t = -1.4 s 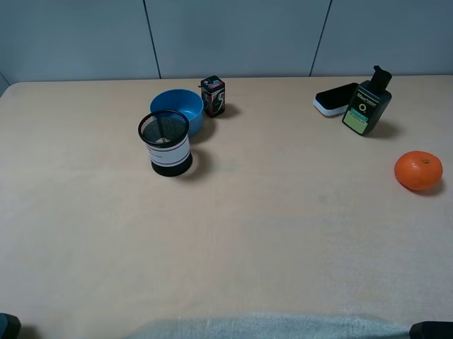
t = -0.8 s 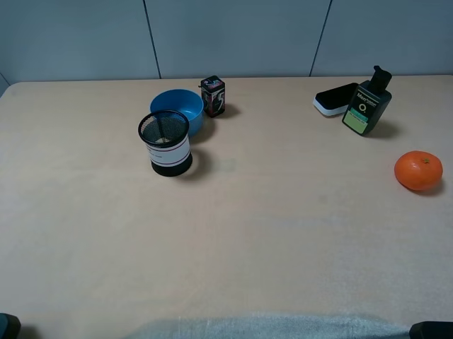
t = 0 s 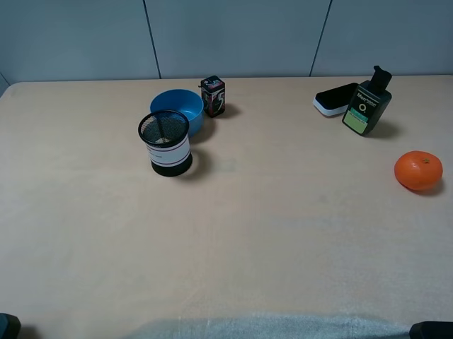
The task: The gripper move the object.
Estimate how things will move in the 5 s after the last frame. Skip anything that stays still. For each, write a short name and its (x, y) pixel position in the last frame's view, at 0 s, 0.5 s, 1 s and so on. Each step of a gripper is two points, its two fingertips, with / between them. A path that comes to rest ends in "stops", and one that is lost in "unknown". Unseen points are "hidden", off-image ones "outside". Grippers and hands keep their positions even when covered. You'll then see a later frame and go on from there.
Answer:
black robot gripper: outside outside outside (435, 153)/(452, 154) (422, 155)/(452, 156) (410, 158)/(452, 158) (403, 161)/(450, 161) (398, 164)/(446, 163) (397, 167)/(447, 166) (401, 169)/(451, 168) (402, 171)/(452, 169)

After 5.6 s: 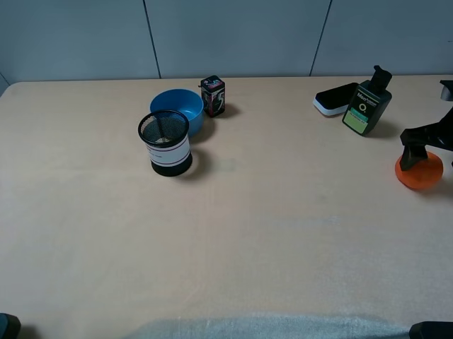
orange tangerine: (419, 170) (420, 169) (419, 169) (419, 169) (417, 169) (427, 142) (439, 123) (426, 107) (387, 94) (336, 96) (287, 116)
black robot gripper: (402, 169)/(452, 167) (395, 174)/(447, 178) (391, 178)/(442, 182) (391, 180)/(438, 184) (391, 180)/(435, 184) (399, 153)/(444, 158) (411, 135)/(450, 139) (398, 121)/(441, 122) (360, 110)/(406, 107) (313, 113)/(356, 105) (268, 135)/(306, 123)

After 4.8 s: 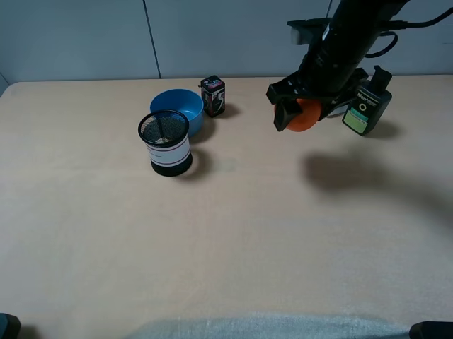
orange tangerine: (298, 111) (264, 126) (244, 143) (232, 145) (222, 147) (224, 157) (224, 159) (224, 159) (226, 161) (224, 165) (223, 165)
black robot gripper: (279, 130)/(318, 119) (245, 146)/(283, 132) (228, 164)/(264, 148) (217, 166)/(253, 150) (208, 168)/(242, 152) (211, 177)/(244, 160) (212, 180)/(245, 162) (212, 180)/(245, 163) (213, 182)/(246, 164) (210, 181)/(248, 162) (211, 178)/(250, 160)

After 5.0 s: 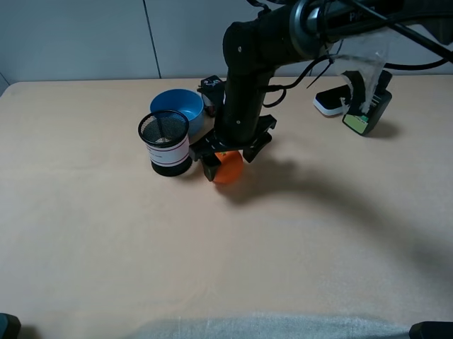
black robot gripper: (210, 180)/(249, 162) (219, 151)/(259, 134) (237, 125)/(280, 112) (269, 99)/(315, 92) (314, 75)/(364, 74) (377, 62)/(431, 68) (416, 83)/(448, 89) (442, 103)/(452, 110) (452, 114)/(452, 120) outside outside

